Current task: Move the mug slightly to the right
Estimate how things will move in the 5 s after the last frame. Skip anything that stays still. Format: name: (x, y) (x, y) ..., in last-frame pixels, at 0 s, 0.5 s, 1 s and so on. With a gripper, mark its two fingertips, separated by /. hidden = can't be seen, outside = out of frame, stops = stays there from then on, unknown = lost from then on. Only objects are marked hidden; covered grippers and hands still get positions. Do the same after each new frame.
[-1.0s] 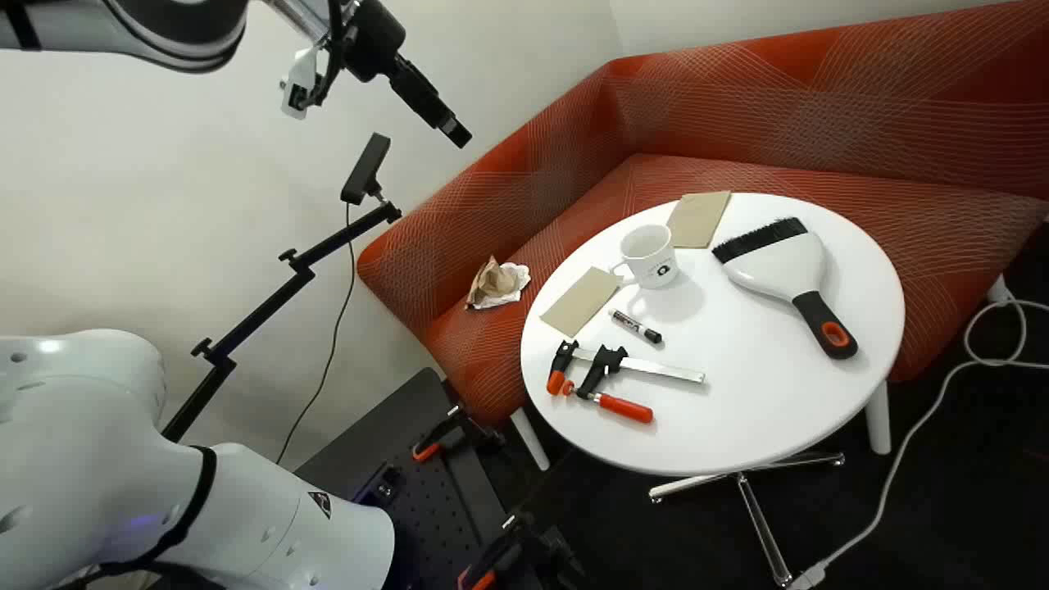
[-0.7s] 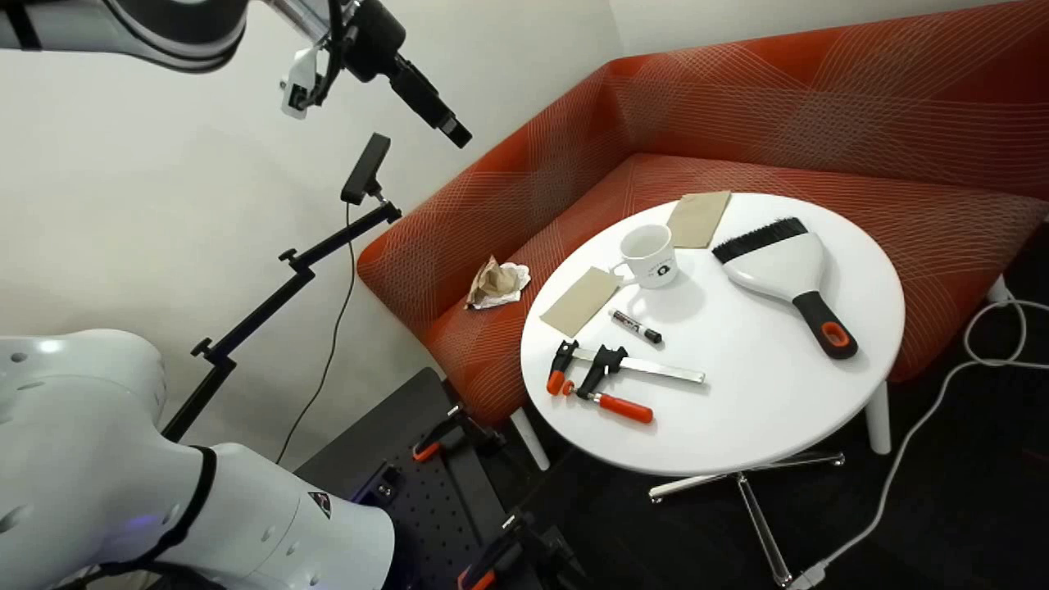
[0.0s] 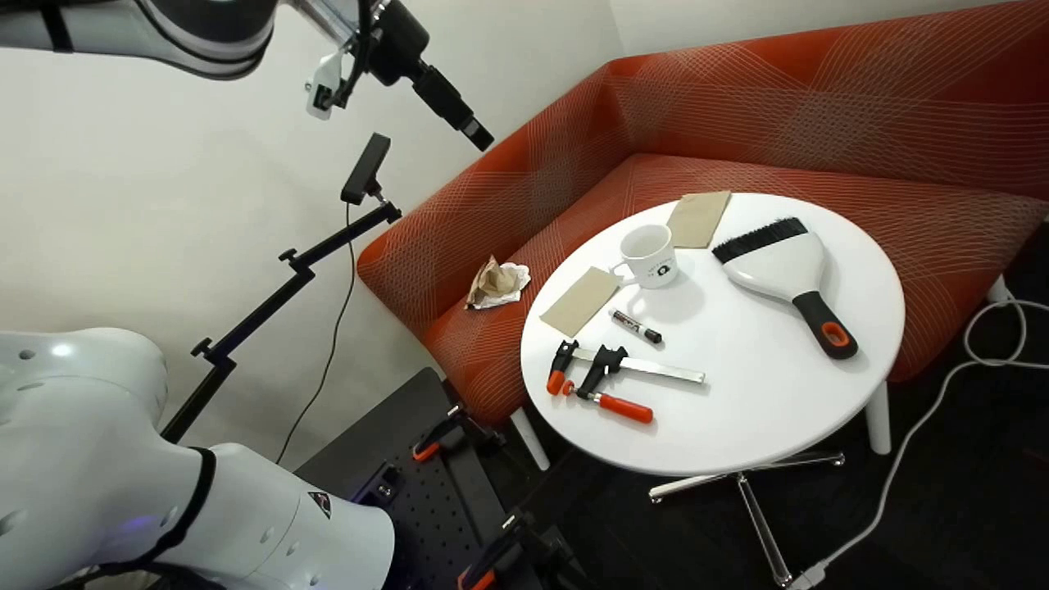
white mug: (649, 257) (649, 257) (649, 257) (649, 257) (649, 257) (649, 257) (649, 257) (649, 257) (650, 257) (654, 256) (676, 262)
gripper: (489, 142)/(472, 126) (571, 174)/(551, 159) (626, 213)/(602, 195) (651, 228)/(627, 209) (655, 231)/(630, 212) (660, 248)/(636, 226) (669, 263)/(644, 238) (674, 273)/(650, 247) (674, 274)/(660, 259) (665, 264)/(663, 261) (683, 267)/(681, 264)

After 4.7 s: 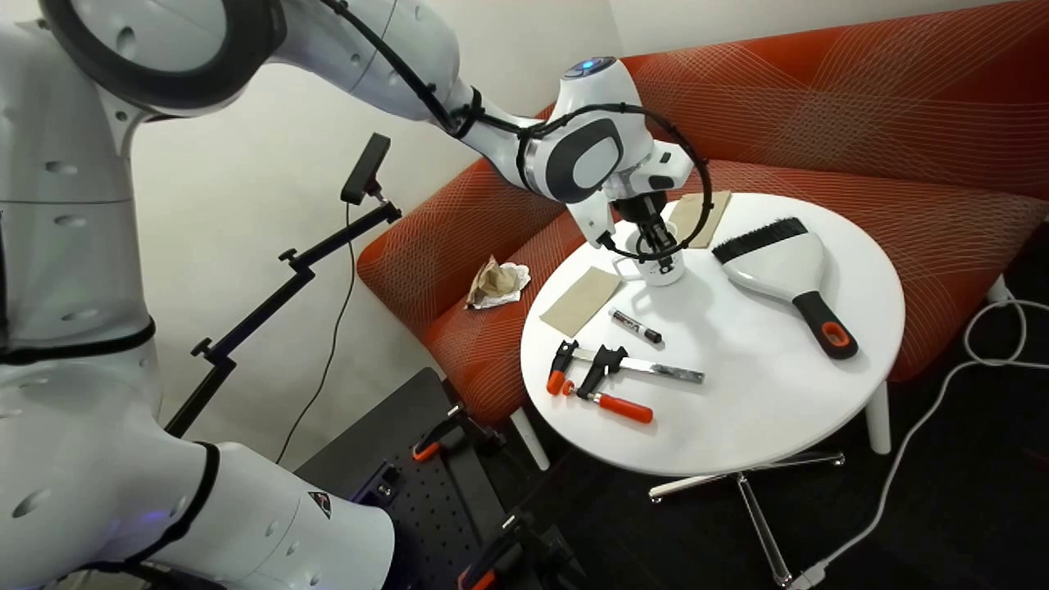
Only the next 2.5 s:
white mug: (656, 256) (694, 268) (715, 282) (719, 292) stops
gripper: (667, 264)/(665, 260) (703, 274)/(701, 270) (724, 298)/(723, 293) (723, 307)/(721, 298) (713, 303)/(709, 269) (679, 279)/(673, 238)

